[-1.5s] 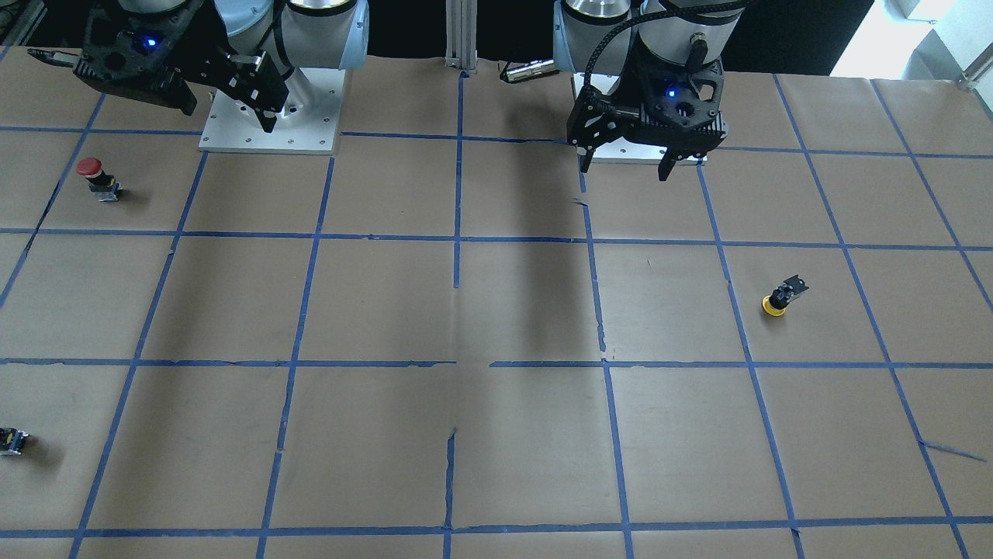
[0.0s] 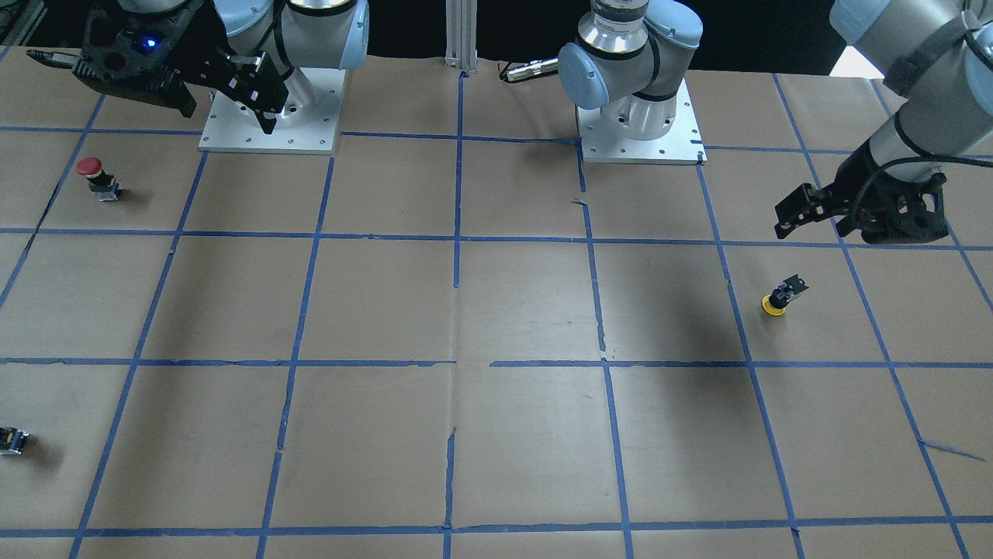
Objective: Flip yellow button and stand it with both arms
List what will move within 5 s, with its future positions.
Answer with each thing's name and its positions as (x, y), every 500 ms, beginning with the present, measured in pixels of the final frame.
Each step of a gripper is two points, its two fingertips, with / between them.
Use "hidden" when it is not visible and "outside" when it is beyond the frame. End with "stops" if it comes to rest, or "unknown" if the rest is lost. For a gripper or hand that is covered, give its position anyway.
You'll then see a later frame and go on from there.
yellow push button: (784, 295) (784, 295) (784, 295) (782, 296) (756, 296) (644, 295) (547, 269) (473, 237) (440, 207) (408, 178) (384, 158)
robot's left gripper: (832, 231)/(776, 233) (835, 280)/(787, 282) (821, 287)/(776, 289) (806, 289)/(777, 290) (793, 288)/(772, 288) (679, 293)/(663, 285) (549, 277)/(543, 259) (486, 237)/(490, 214) (440, 203)/(448, 178) (421, 187)/(430, 161) (399, 171)/(408, 143)
robot's right gripper: (267, 128)/(194, 113) (264, 135)/(190, 120) (264, 136)/(190, 122) (268, 136)/(195, 122) (273, 139)/(201, 125) (273, 140)/(202, 126) (284, 143)/(215, 132) (299, 147)/(244, 144) (318, 147)/(281, 155) (332, 164)/(305, 166) (369, 162)/(343, 160)

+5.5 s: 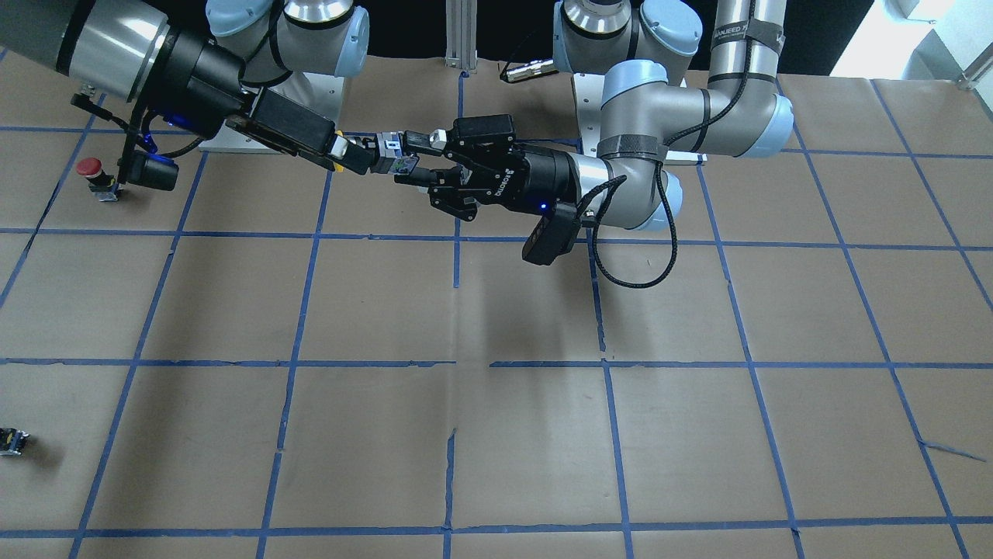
yellow push button: (374, 152) (373, 151) (372, 150) (372, 148) (328, 160) (273, 176) (218, 192) (143, 212) (98, 235) (67, 260) (36, 285)
robot's left gripper: (393, 170)/(401, 142) (392, 169)/(400, 142) (392, 168)/(400, 140) (392, 164)/(400, 136) (393, 172)/(405, 132) (399, 176)/(415, 119) (424, 203)/(397, 151) (523, 222)/(465, 189) (643, 214)/(572, 203) (667, 205)/(594, 198) (667, 190)/(595, 183)
robot's right gripper: (365, 163)/(338, 160) (355, 161)/(331, 157) (358, 154)/(336, 148) (361, 152)/(342, 146) (361, 152)/(349, 148) (339, 160)/(327, 156) (214, 193)/(194, 194) (145, 204)/(114, 211) (72, 243)/(43, 243) (38, 270)/(12, 261) (26, 295)/(7, 280)

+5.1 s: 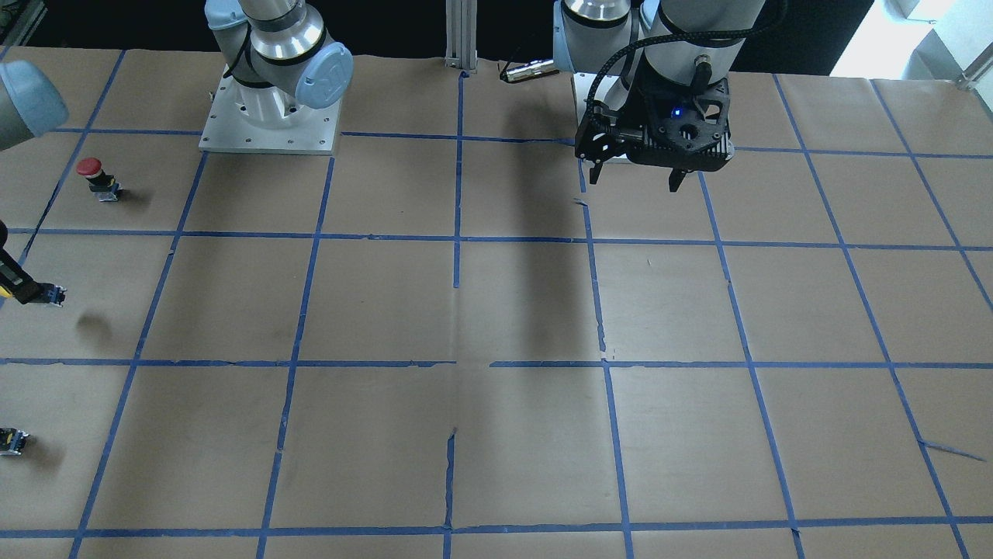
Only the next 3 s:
yellow push button: (29, 290) (39, 293) (48, 296) (56, 298) stops
robot's right gripper: (29, 297)/(11, 281) (45, 305)/(29, 288) (47, 305)/(28, 285) (56, 306)/(18, 270) (71, 264)/(24, 234) (147, 187)/(80, 170) (253, 132)/(179, 126)

